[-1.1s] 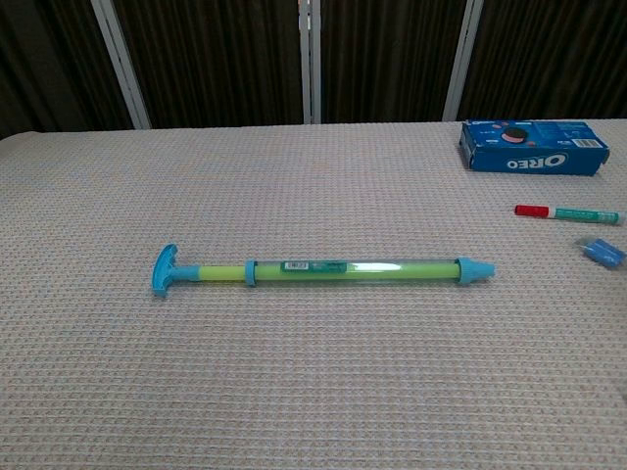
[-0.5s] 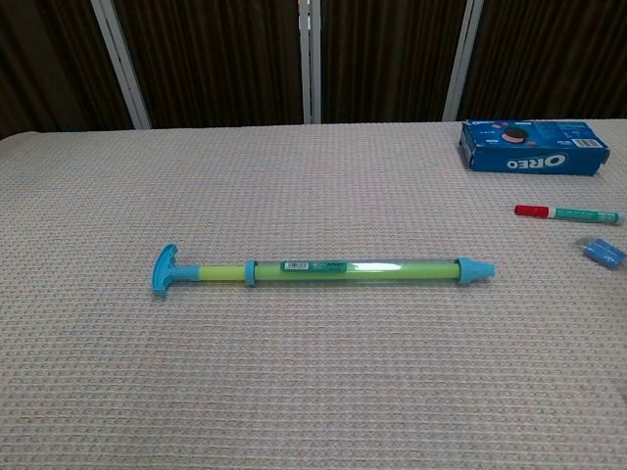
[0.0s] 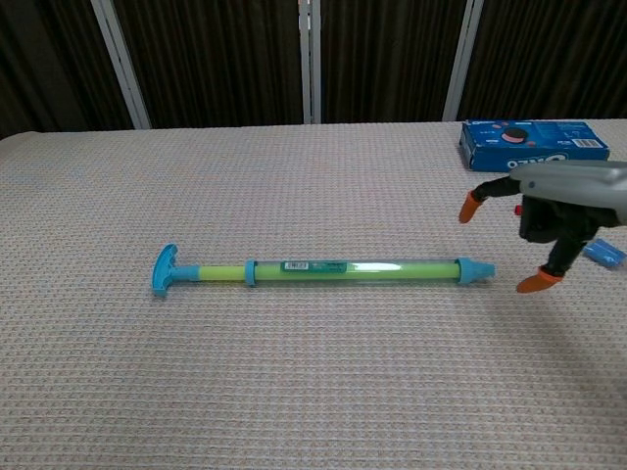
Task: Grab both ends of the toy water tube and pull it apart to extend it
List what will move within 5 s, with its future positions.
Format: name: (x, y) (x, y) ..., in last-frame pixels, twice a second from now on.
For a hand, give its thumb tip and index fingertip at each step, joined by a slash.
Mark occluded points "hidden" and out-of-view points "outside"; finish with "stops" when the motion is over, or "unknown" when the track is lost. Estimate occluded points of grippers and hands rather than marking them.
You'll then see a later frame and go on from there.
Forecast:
green and blue toy water tube: (324, 271) (324, 271) (324, 271) (324, 271) (330, 271) (328, 274) (328, 274) (331, 271) (334, 265) (335, 243) (338, 232)
left robot hand: outside outside outside outside (98, 260)/(132, 203) (186, 279)/(205, 250) (195, 290)/(207, 268) (195, 290)/(204, 271) (194, 286)/(199, 266) (156, 270)/(158, 253) (125, 267)/(126, 252)
right robot hand: (518, 289)/(462, 221) (433, 293)/(407, 249) (419, 282)/(405, 255) (421, 285)/(412, 262) (425, 282)/(417, 260) (426, 281)/(417, 260) (425, 281)/(417, 260) (429, 278)/(421, 256) (432, 272)/(426, 250) (482, 245)/(475, 223) (525, 225)/(517, 203)

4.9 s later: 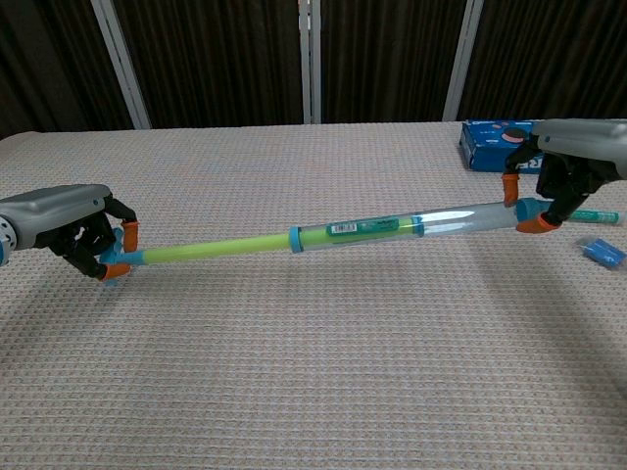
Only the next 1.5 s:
green and blue toy water tube: (336, 234) (347, 226) (355, 222) (343, 250)
left robot hand: (129, 267)/(130, 252) (109, 267)/(111, 252) (99, 265)/(101, 250) (89, 270)/(114, 196)
right robot hand: (517, 227)/(510, 206) (554, 214)/(546, 193) (583, 209)/(575, 187) (599, 214)/(567, 139)

